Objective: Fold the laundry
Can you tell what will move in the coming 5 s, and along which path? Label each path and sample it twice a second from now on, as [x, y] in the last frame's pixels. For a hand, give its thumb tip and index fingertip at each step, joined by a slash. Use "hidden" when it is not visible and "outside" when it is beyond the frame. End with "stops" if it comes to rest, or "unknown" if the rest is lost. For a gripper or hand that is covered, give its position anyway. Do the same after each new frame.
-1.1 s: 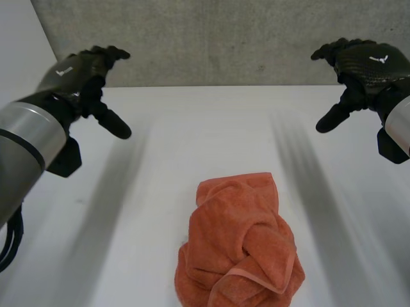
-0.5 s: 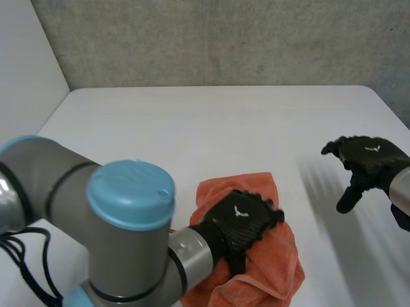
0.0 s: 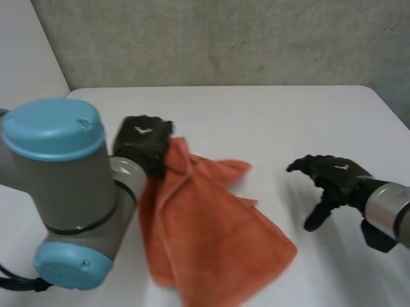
orange towel: [208, 229] [184, 230] [190, 207] [193, 205] [194, 205] [194, 205] [193, 190] [198, 127] [203, 64] [199, 106] [205, 155]
left robot hand: [168, 171]/[172, 150] [130, 194]/[133, 176] [141, 209]/[140, 179] [138, 186]/[141, 126] [136, 185]/[162, 139] [141, 192]/[169, 156] [135, 151]/[154, 125] [89, 88]/[100, 73] [44, 25]/[46, 21] [59, 93]/[60, 77] [71, 149]/[75, 140]
right robot hand: [308, 228]/[288, 169] [241, 262]/[222, 215] [254, 165]/[244, 147] [270, 157]/[256, 110] [272, 226]/[254, 180] [270, 213]/[261, 195] [305, 174]/[297, 162] [341, 101]/[335, 94] [377, 29]/[372, 27] [343, 115]/[339, 101] [323, 197]/[316, 174]

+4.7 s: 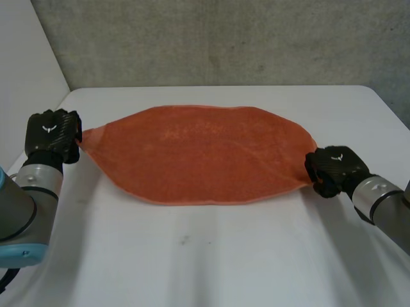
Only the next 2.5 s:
orange towel: [201, 153] [207, 155] [204, 152] [203, 160] [207, 179] [211, 184]
left robot hand: [76, 148]/[80, 139] [68, 149]/[71, 140] [69, 154]/[73, 145] [51, 176]/[57, 167] [38, 190]/[46, 178] [61, 170]/[70, 155]
right robot hand: [318, 189]/[312, 179] [327, 203]/[318, 171] [335, 181]/[332, 164] [363, 184]/[360, 175] [384, 186]/[376, 176] [362, 152]/[354, 141]

